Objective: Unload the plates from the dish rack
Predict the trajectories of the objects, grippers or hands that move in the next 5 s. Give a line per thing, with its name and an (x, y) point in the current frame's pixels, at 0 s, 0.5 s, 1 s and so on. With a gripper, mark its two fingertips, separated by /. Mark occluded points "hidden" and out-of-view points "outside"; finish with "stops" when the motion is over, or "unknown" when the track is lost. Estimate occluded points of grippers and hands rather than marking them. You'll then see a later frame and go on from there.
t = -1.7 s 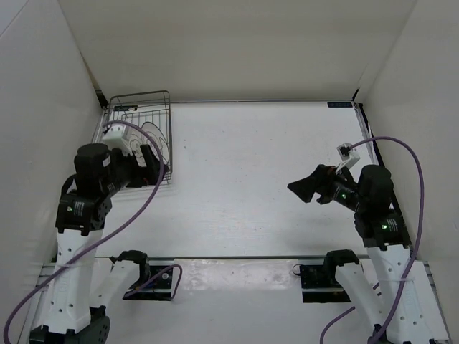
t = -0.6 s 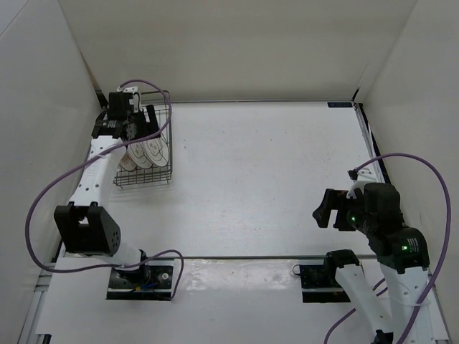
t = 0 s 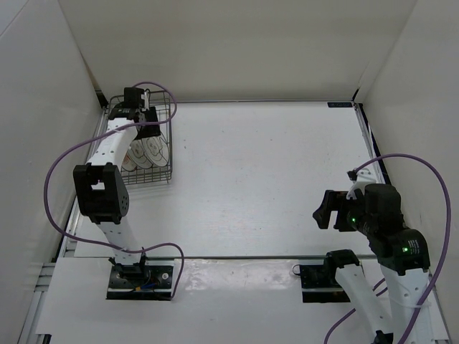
white plate with dark rim: (155, 144) (155, 144) (155, 144) (153, 129) (169, 108) (215, 131) (234, 161) (241, 176) (238, 178) stops
robot's left gripper: (142, 138)/(156, 135) (142, 132)/(146, 131) (141, 132)/(143, 132) (140, 118)/(141, 118) (148, 97)/(148, 97) (198, 124)/(198, 124) (225, 159)/(225, 159) (226, 165)/(226, 165) (218, 170)/(223, 169) (212, 170)/(221, 169) (155, 125)/(172, 121)
robot's right gripper: (315, 214)/(340, 214) (315, 214)/(340, 214) (315, 214)/(340, 214) (314, 214)/(339, 214) (313, 214)/(338, 214) (312, 214)/(337, 214) (312, 215)/(337, 215) (311, 219)/(335, 220) stops

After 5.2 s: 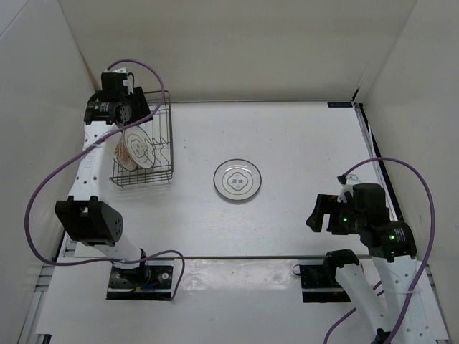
white plate with dark rim: (139, 146) (139, 146) (139, 146) (140, 146) (141, 146) (147, 142) (188, 151) (230, 162) (234, 167) (237, 171) (238, 176)
robot's left gripper: (131, 123)/(148, 117) (126, 145)/(140, 140) (123, 148)/(135, 144) (128, 151)/(132, 150) (129, 150)/(130, 150) (127, 136)/(128, 136) (162, 110)/(163, 109) (213, 166)/(214, 165) (228, 175)/(229, 175) (225, 175)/(226, 175) (219, 181)/(225, 180)

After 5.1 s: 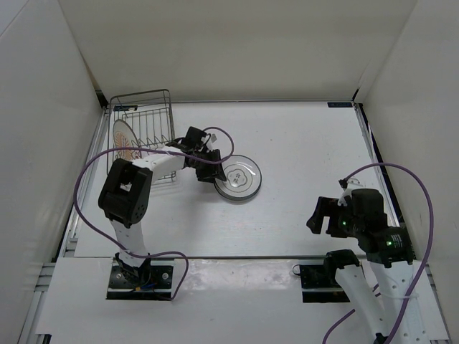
plate with orange sunburst pattern: (127, 145) (127, 145) (127, 145) (127, 145) (126, 144) (124, 142) (122, 139) (154, 159) (189, 185) (196, 209) (200, 220)
robot's left gripper: (217, 182)/(226, 180) (204, 179)/(224, 177) (177, 138)/(201, 144) (111, 139)/(131, 137) (106, 145)/(117, 143) (113, 146)/(113, 145) (108, 136)/(108, 136) (128, 115)/(128, 115) (175, 174)/(175, 174) (170, 224)/(170, 224) (176, 229)/(177, 228)

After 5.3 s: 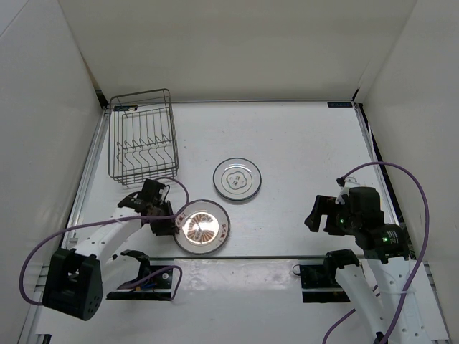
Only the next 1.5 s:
robot's left gripper: (173, 233)/(178, 231) (160, 232)/(181, 226) (155, 204)/(178, 203) (145, 222)/(168, 225)

